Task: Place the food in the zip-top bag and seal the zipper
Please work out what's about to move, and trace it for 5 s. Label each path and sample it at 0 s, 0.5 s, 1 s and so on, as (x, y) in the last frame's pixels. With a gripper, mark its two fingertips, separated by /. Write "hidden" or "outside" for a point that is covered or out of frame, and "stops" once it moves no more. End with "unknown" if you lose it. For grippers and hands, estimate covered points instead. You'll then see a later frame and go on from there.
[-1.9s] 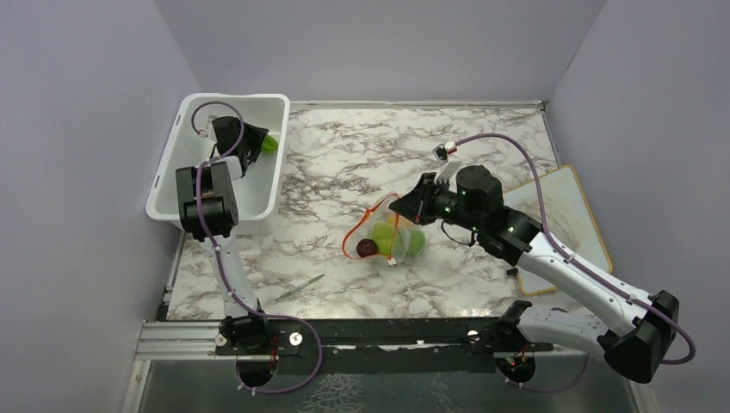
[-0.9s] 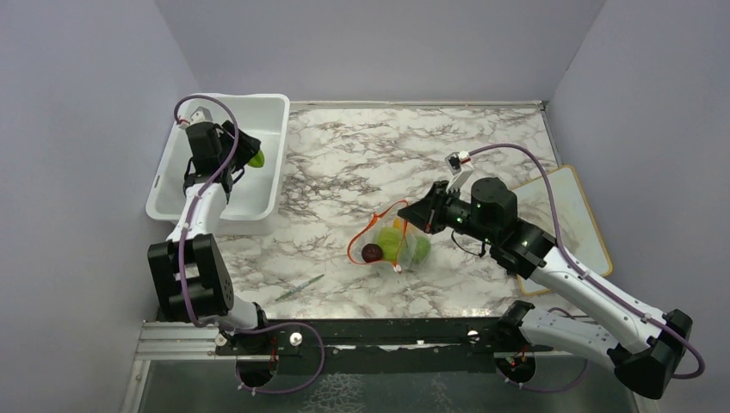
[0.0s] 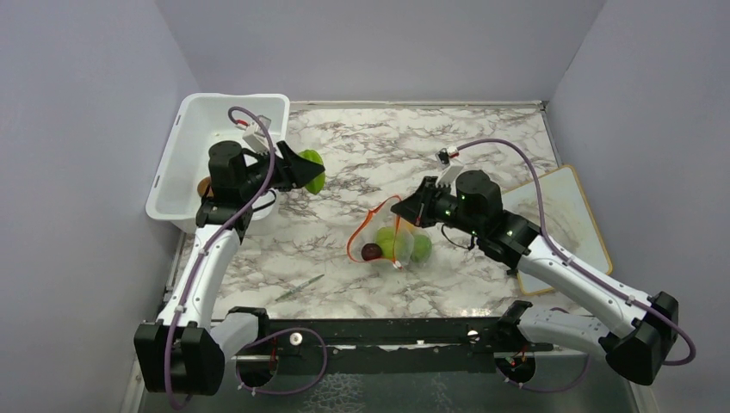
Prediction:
green star fruit: (310, 171) (344, 203) (364, 222) (371, 234) (378, 233) (388, 242) (392, 251) stops
robot's left gripper: (312, 167)/(323, 166) (349, 200)/(356, 204) (368, 219)/(375, 223) (369, 218)/(382, 224) (347, 168)/(371, 176) (284, 165)/(320, 157) (235, 182)/(267, 164) (207, 176)/(234, 158) (200, 189)/(222, 174) (205, 192)/(227, 177) (204, 185)/(222, 174)
robot's right gripper: (393, 206)/(394, 206) (386, 200)/(387, 200) (384, 200)/(386, 200) (382, 204)/(383, 204) (385, 196)/(386, 196) (400, 218)/(401, 218) (410, 239)/(411, 238) (405, 229)/(406, 228) (408, 219)/(409, 218) stops

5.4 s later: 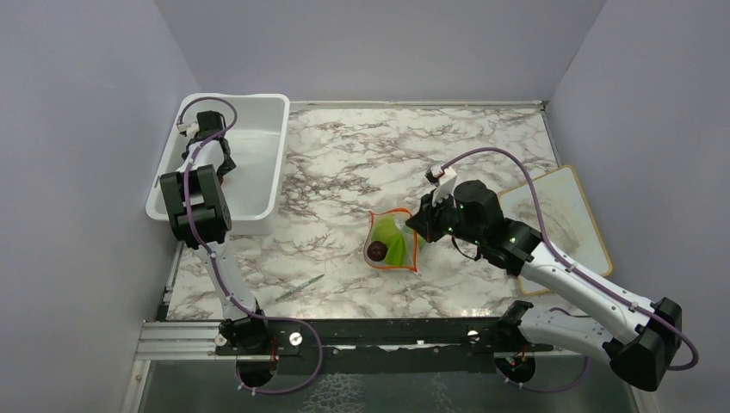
clear zip-top bag with orange zipper: (394, 238) (394, 238) (394, 237) (394, 237) (393, 237) (391, 238) (390, 240) (391, 238) (390, 229) (386, 222) (382, 222)
green star fruit: (395, 250) (395, 249) (395, 249) (395, 249) (394, 248) (392, 250) (391, 252) (391, 250) (390, 241) (387, 234) (383, 232)
round brown fruit: (213, 179) (223, 177) (229, 176) (228, 176) (225, 171) (229, 156) (250, 137) (288, 131) (331, 158) (355, 190) (365, 208)
dark purple fruit: (376, 251) (376, 250) (376, 250) (376, 250) (376, 249) (375, 250) (374, 252) (374, 250) (372, 241) (367, 234) (362, 231)
robot's left gripper: (206, 184)/(221, 175) (219, 171)/(234, 163) (211, 174)/(234, 161) (216, 182)/(238, 171) (215, 181)/(236, 170) (216, 157)/(238, 145) (245, 140)/(266, 129) (269, 132)/(291, 126) (324, 163)/(340, 163) (359, 203)/(368, 206) (366, 209)/(375, 209)
robot's right gripper: (408, 220)/(409, 220) (407, 219)/(408, 218) (407, 219)/(408, 218) (406, 219)/(407, 218) (405, 219)/(406, 218) (399, 216)/(400, 215) (400, 224)/(401, 223) (400, 220)/(401, 220) (400, 202)/(401, 203) (395, 191)/(396, 192) (389, 193)/(390, 193)

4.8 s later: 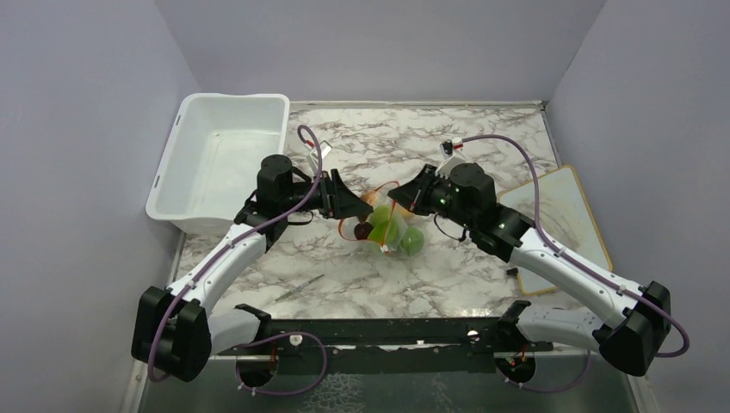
green star fruit: (384, 232) (381, 233) (381, 235) (382, 238) (384, 242) (387, 245) (388, 245) (393, 244) (388, 240) (384, 237) (384, 235)
round brown fruit: (364, 205) (367, 213) (364, 223) (362, 233) (364, 241) (365, 247) (368, 245) (376, 238) (371, 231) (367, 226) (367, 224)
green lime: (411, 240) (408, 245) (408, 246) (409, 247) (410, 247) (411, 248) (412, 248) hidden (401, 239) (396, 236) hidden
small orange fruit: (404, 212) (405, 218) (405, 219) (405, 220) hidden hidden hidden (390, 216) (384, 211) (377, 207) (374, 207)
robot's left gripper: (364, 207)/(373, 208) (366, 213)/(376, 213) (360, 208)/(375, 210) (354, 197)/(370, 204) (350, 203)/(361, 213) (357, 219)/(364, 225) (366, 221)/(366, 221) (364, 205)/(364, 205) (358, 194)/(358, 194) (352, 188)/(352, 188) (350, 186)/(350, 186)
robot's right gripper: (390, 192)/(391, 192) (385, 195)/(386, 195) (385, 196)/(386, 196) (385, 202)/(386, 202) (387, 209)/(388, 209) (385, 208)/(387, 208) (385, 208)/(388, 207) (401, 237)/(408, 224) (408, 254)/(414, 237) (393, 272)/(398, 254) (393, 255)/(398, 245)

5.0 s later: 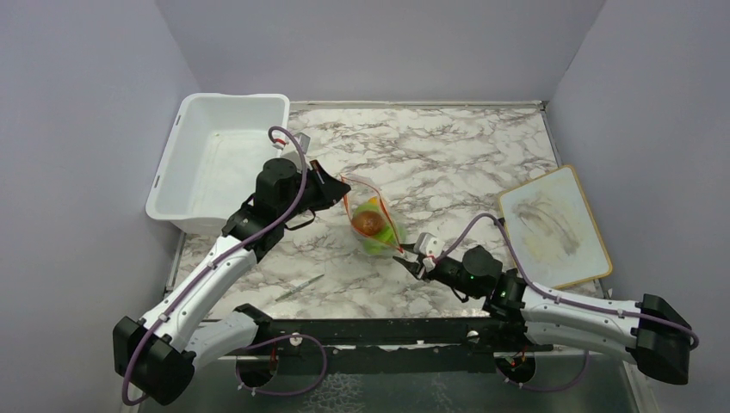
clear zip-top bag with orange zipper: (374, 219) (373, 221) (373, 228) (372, 235) (375, 243) (377, 248) (376, 250) (372, 251) stops
green star fruit: (384, 235) (388, 238) (387, 246) (389, 254) stops
dark purple fruit: hidden (365, 237) (364, 242) hidden hidden hidden hidden (351, 253) stops
large light-green round fruit: (374, 220) hidden (375, 232) (367, 237) (365, 242) (370, 252) stops
small orange fruit: (374, 206) (373, 214) hidden hidden hidden (373, 232) (371, 232) hidden hidden hidden hidden
robot's left gripper: (350, 186)/(350, 186) (338, 182)/(352, 181) (359, 187)/(368, 223) (375, 208)/(371, 248) (381, 218)/(374, 253) (378, 238)/(378, 239) (376, 237)/(376, 238) (378, 222)/(375, 247) (385, 233)/(383, 247) (382, 238)/(382, 240) (383, 237)/(382, 239)
robot's right gripper: (393, 254)/(398, 245) (399, 242)/(400, 239) (392, 235)/(394, 232) (383, 246)/(384, 243) (378, 248)/(379, 244) (382, 248)/(384, 240) (383, 256)/(390, 237) (381, 242)/(382, 240) (376, 240)/(377, 238) stops

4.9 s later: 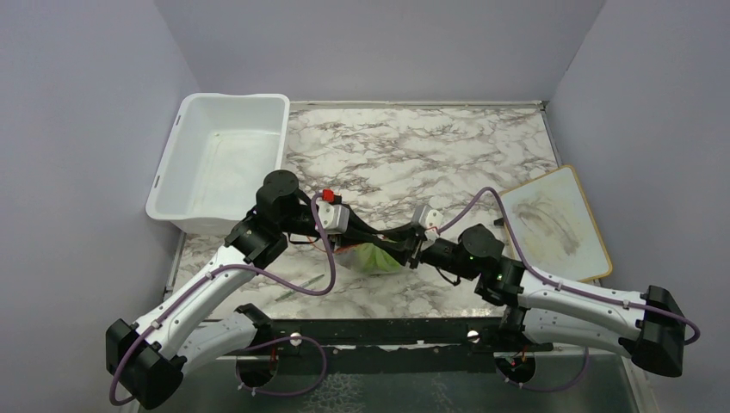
clear zip-top bag with orange zipper: (370, 251) (373, 252) (384, 255) (399, 255) (414, 250) (420, 243) (408, 242) (395, 240) (388, 224) (390, 249) (392, 274)
green star fruit: (388, 257) (392, 257) (408, 258) (425, 256) (444, 251) (451, 245) (435, 247) (419, 249) (411, 236) (414, 249) (418, 262)
round brown fruit: hidden hidden hidden hidden (396, 246) (404, 239) (391, 236) (377, 232) hidden hidden (363, 269)
dark purple fruit: (347, 256) (348, 256) (363, 260) (374, 260) (384, 255) (392, 247) (378, 242) (364, 237) (355, 222) (358, 250) (362, 278)
large light-green round fruit: (370, 257) (373, 257) (384, 260) (398, 262) (414, 258) (421, 251) (405, 250) (390, 248) (378, 235) (381, 252) (384, 269)
green lime: hidden hidden hidden hidden hidden hidden hidden (405, 256) (398, 240) (400, 243) (401, 246)
robot's left gripper: (382, 237)/(382, 239) (382, 236)/(382, 238) (379, 235)/(379, 236) (375, 233)/(374, 235) (369, 233)/(368, 235) (362, 231)/(362, 233) (352, 229)/(352, 231) (336, 214)/(337, 215) (337, 188)/(339, 189) (338, 158)/(357, 171) (340, 171)/(360, 185)
robot's right gripper: (373, 241)/(377, 233) (379, 238)/(379, 236) (394, 237)/(395, 235) (417, 228)/(418, 226) (444, 216)/(446, 215) (469, 207)/(471, 206) (463, 210)/(464, 209) (445, 216)/(447, 215) (424, 197)/(426, 196) (418, 185)/(443, 179) (420, 197)/(450, 190)

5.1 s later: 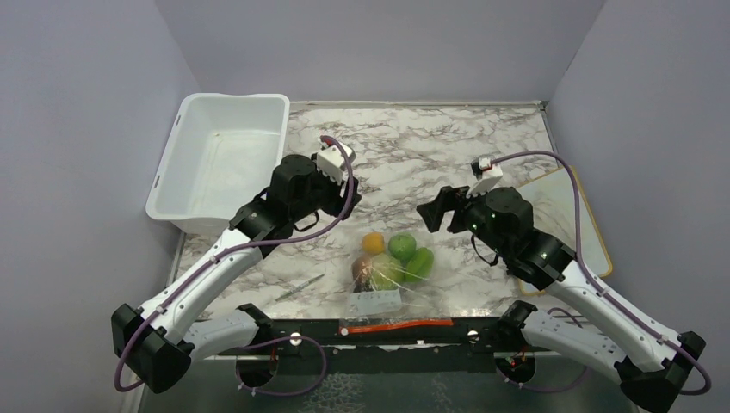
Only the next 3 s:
clear zip-top bag with orange zipper: (392, 280) (391, 279) (388, 271) (381, 250) (377, 242) stops
green star fruit: (419, 265) (415, 264) (413, 259) (415, 237) stops
round brown fruit: (363, 269) (363, 267) (365, 261) (368, 233) (362, 226) stops
dark purple fruit: (363, 284) (361, 280) (361, 268) (363, 242) hidden hidden hidden
large light-green round fruit: (384, 273) (384, 270) (386, 264) (384, 240) (380, 234) stops
green lime: (401, 246) (400, 246) (400, 240) (403, 220) (401, 215) stops
small orange fruit: (373, 243) (373, 243) (376, 238) (381, 215) (377, 210) stops
robot's left gripper: (342, 182)/(361, 196) (349, 245)/(367, 252) (370, 245)/(370, 245) (379, 196)/(380, 196) (367, 180)/(384, 189) (342, 162)/(373, 174) (325, 170)/(356, 185)
robot's right gripper: (419, 205)/(448, 200) (411, 250)/(424, 249) (405, 247)/(410, 246) (398, 188)/(409, 185) (411, 194)/(442, 185) (430, 194)/(461, 189) (440, 198)/(470, 193)

